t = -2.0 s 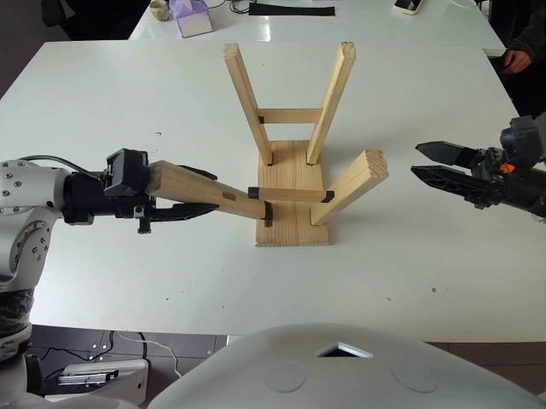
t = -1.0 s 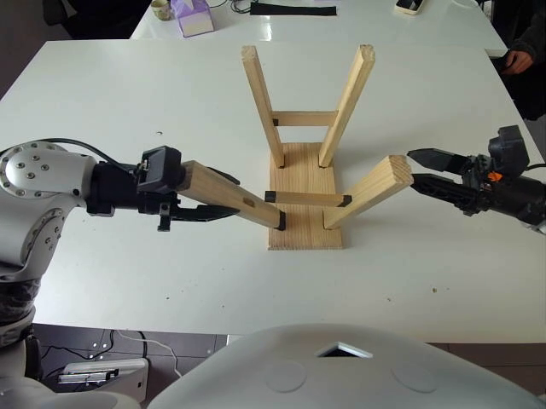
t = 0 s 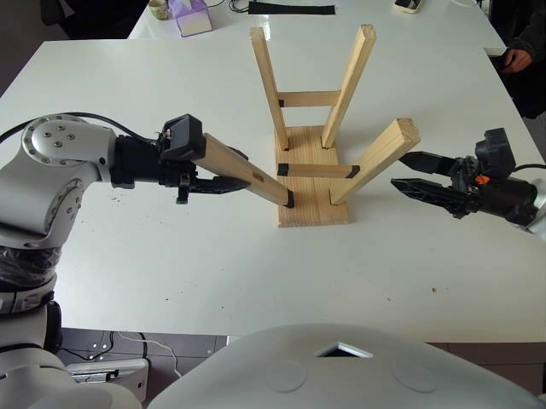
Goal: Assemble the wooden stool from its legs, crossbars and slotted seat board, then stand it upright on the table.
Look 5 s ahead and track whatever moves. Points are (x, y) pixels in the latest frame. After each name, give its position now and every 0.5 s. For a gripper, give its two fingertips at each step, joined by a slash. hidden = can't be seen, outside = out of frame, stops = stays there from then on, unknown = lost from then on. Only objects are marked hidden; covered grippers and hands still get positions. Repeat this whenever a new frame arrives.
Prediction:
wooden stool assembly: (323, 141) (323, 141) (324, 141) (319, 144) (313, 148) (311, 145) (313, 143) (316, 141) (320, 140) (326, 144) (330, 147)
wooden stool leg: (241, 171) (235, 159) (250, 168) (243, 172) (235, 176) (239, 165) (244, 158) (252, 158) (259, 160) (265, 164) (269, 167)
left gripper: (251, 184)/(249, 158) (246, 171)/(242, 146) (260, 180)/(258, 154) (253, 186)/(252, 160) (246, 191)/(246, 165) (249, 180)/(250, 155) (254, 173)/(256, 149) (261, 172)/(261, 149) (269, 173)/(267, 150) (276, 177)/(273, 154) (280, 181)/(276, 158)
right gripper: (391, 180)/(396, 157) (392, 181)/(397, 157) (391, 182)/(396, 158) (389, 187)/(395, 163) (388, 191)/(395, 168) (380, 199)/(387, 173) (375, 200)/(382, 173) (361, 239)/(362, 205) (306, 194)/(314, 165) (276, 156)/(284, 144) outside

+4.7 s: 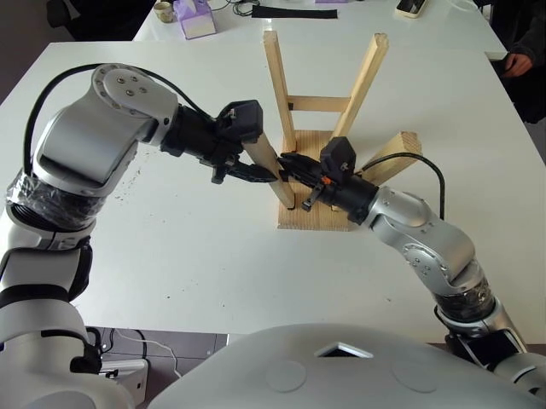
wooden stool assembly: (328, 147) (330, 147) (330, 145) (314, 127) (322, 123) (313, 121) (305, 125) (297, 133) (292, 139) stops
wooden stool leg: (267, 166) (271, 168) (272, 168) (268, 152) (279, 148) (277, 147) (280, 154) (287, 168) (293, 178) stops
left gripper: (278, 180)/(275, 157) (282, 182)/(277, 159) (284, 181)/(278, 159) (279, 164)/(273, 144) (291, 160)/(282, 140) (292, 161)/(282, 140) (288, 167)/(277, 144) (280, 177)/(270, 149) (249, 180)/(236, 152) (177, 179)/(157, 169) (211, 134)/(189, 122)
right gripper: (277, 159)/(282, 154) outside outside (372, 128)/(421, 88) (466, 107)/(536, 82) (392, 119)/(450, 82) (368, 133)/(418, 97) (378, 150)/(421, 120) (381, 170)/(414, 146) (369, 215)/(384, 181) (358, 228)/(369, 193)

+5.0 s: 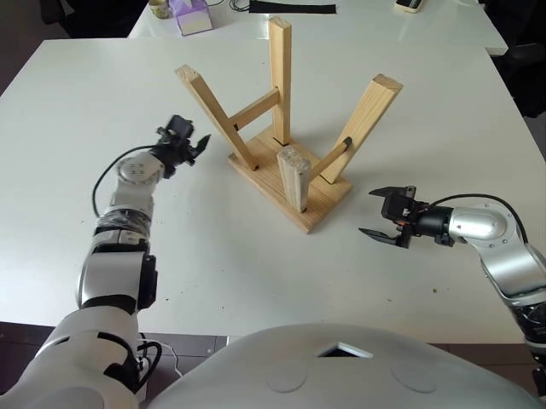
wooden stool assembly: (293, 140) (300, 146) (305, 151) (308, 155) (311, 159) (311, 159) (319, 164) (315, 166) (315, 166) (322, 166) (317, 158)
wooden stool leg: (294, 178) (253, 165) (237, 164) (239, 171) (241, 178) (241, 178) (250, 187) (245, 186) (245, 186) (251, 175) (249, 136)
left gripper: (211, 134)/(189, 122) (234, 170)/(217, 154) (238, 183)/(222, 166) (229, 181)/(212, 164) (219, 179)/(202, 163) (232, 200)/(218, 182) (249, 218)/(238, 199) (245, 215)/(233, 196) (245, 214)/(234, 194) (244, 222)/(235, 200) (235, 224)/(224, 201)
right gripper: (358, 228)/(369, 193) (358, 209)/(370, 176) (365, 205)/(380, 173) (376, 211)/(395, 181) (386, 216)/(410, 188) (382, 228)/(404, 199) (364, 239)/(381, 206) (364, 241)/(381, 208) (375, 224)/(395, 194) (376, 239)/(392, 204) (386, 237)/(402, 198)

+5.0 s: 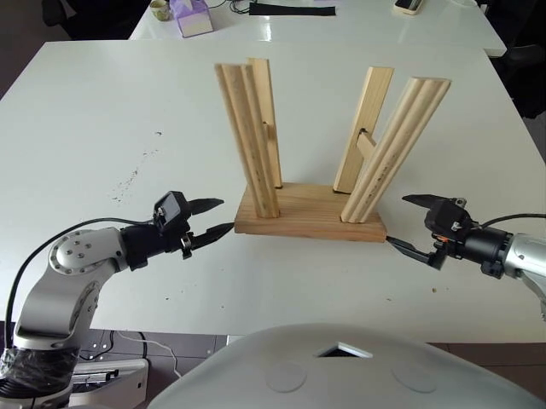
wooden stool assembly: (317, 158) (314, 158) (310, 159) (303, 184) (298, 195) (302, 194) (307, 194) (311, 194) (317, 188) (318, 181) (316, 179)
wooden stool leg: (249, 136) (247, 133) (246, 130) (245, 146) (241, 162) (245, 162) (249, 162) (253, 162) (265, 148) (267, 141) (265, 140)
left gripper: (235, 224)/(224, 201) (230, 229)/(221, 204) (225, 233)/(218, 207) (216, 228)/(212, 201) (209, 247)/(209, 220) (221, 250)/(219, 225) (233, 254)/(229, 230) (236, 254)/(232, 230) (239, 265)/(235, 234) (239, 243)/(231, 214) (236, 233)/(229, 204)
right gripper: (386, 237)/(402, 198) (391, 236)/(404, 194) (396, 236)/(405, 190) (394, 229)/(406, 185) (388, 251)/(395, 206) (375, 258)/(383, 218) (363, 265)/(371, 229) (357, 265)/(365, 236) (360, 259)/(365, 239) (361, 253)/(365, 235) (362, 251)/(364, 229)

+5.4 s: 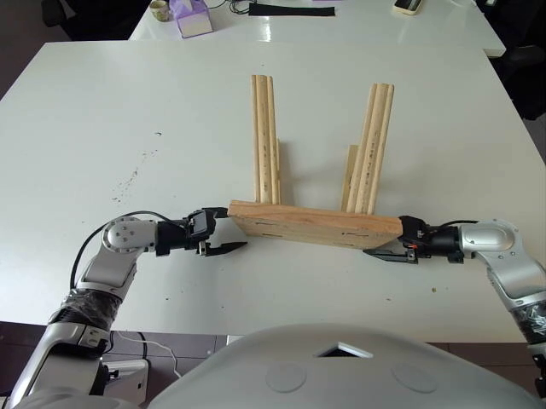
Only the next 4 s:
wooden stool assembly: (316, 179) (314, 180) (323, 172) (339, 160) (355, 148) (342, 127) (310, 99) (285, 78) (285, 78)
wooden stool leg: (265, 140) (263, 142) (270, 126) (284, 99) (297, 71) (285, 72) (256, 91) (233, 106) (234, 106)
left gripper: (248, 243)/(239, 213) (257, 241)/(250, 219) (264, 232)/(256, 214) (268, 217)/(258, 201) (273, 203)/(261, 188) (275, 170)/(263, 159) (276, 124)/(264, 120) (273, 108)/(264, 107) (258, 187)/(259, 179)
right gripper: (363, 251)/(364, 230) (363, 249)/(365, 232) (370, 242)/(373, 234) (381, 232)/(387, 236) (393, 221)/(401, 239) (416, 197)/(424, 213) (446, 164)/(453, 168) (466, 140)/(472, 134) (452, 147)/(456, 141)

